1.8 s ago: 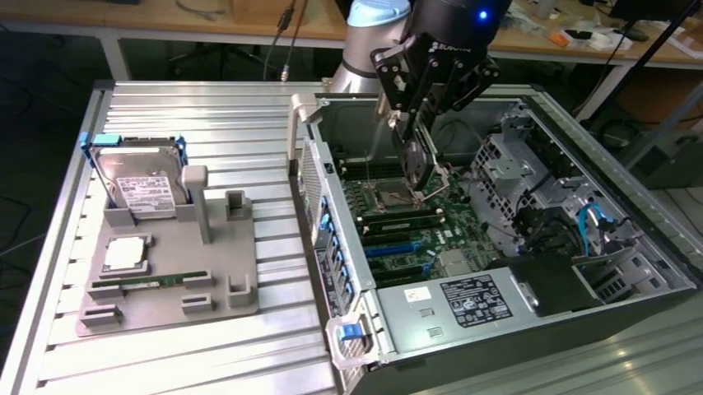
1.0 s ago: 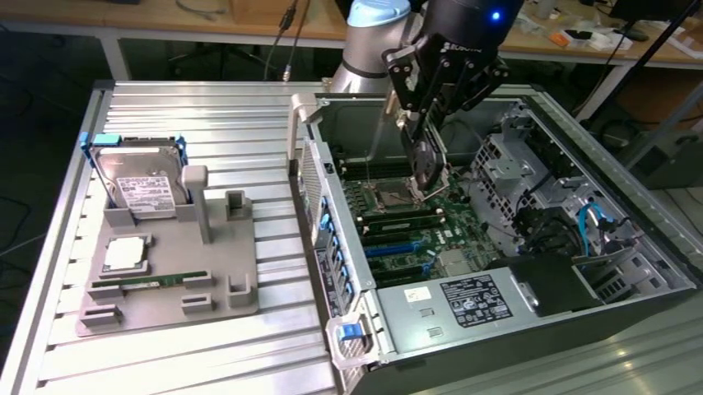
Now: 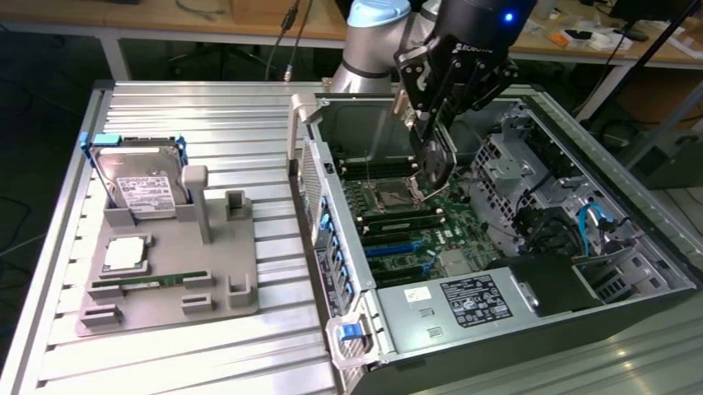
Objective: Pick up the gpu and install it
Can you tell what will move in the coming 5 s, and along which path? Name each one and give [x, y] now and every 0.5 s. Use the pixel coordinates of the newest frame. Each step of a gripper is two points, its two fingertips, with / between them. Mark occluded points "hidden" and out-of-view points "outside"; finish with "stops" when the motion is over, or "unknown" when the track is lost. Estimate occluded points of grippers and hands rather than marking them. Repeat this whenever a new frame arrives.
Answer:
graphics card: [428, 139] [433, 139] [436, 138] [440, 138] [443, 137] [447, 136] [451, 136] [454, 135] [458, 134] [462, 133] [465, 133]
gripper: [438, 132]/[424, 132] [443, 132]/[429, 132] [446, 132]/[433, 132] [451, 132]/[438, 132] [455, 131]/[442, 132] [458, 131]/[445, 131] [463, 131]/[450, 131] [466, 131]/[454, 131] [471, 131]/[459, 131] [476, 131]/[463, 131] [479, 130]/[467, 131]

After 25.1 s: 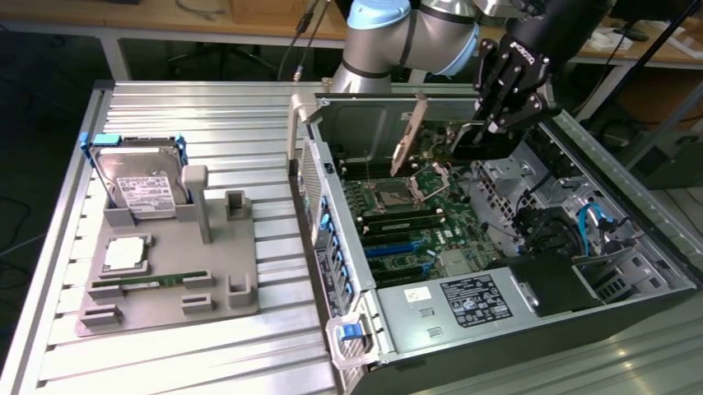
graphics card: [456, 137] [454, 140] [451, 144] [449, 147] [448, 151] [447, 154] [447, 154] [446, 155] [445, 157] [443, 160] [440, 165]
gripper: [475, 130]/[481, 140] [473, 134]/[479, 144] [471, 138]/[477, 148] [469, 142]/[475, 151] [467, 146]/[473, 156] [466, 148]/[472, 158] [466, 149]/[471, 158] [465, 151]/[470, 160] [463, 153]/[469, 162] [462, 156]/[467, 165] [460, 159]/[465, 169]

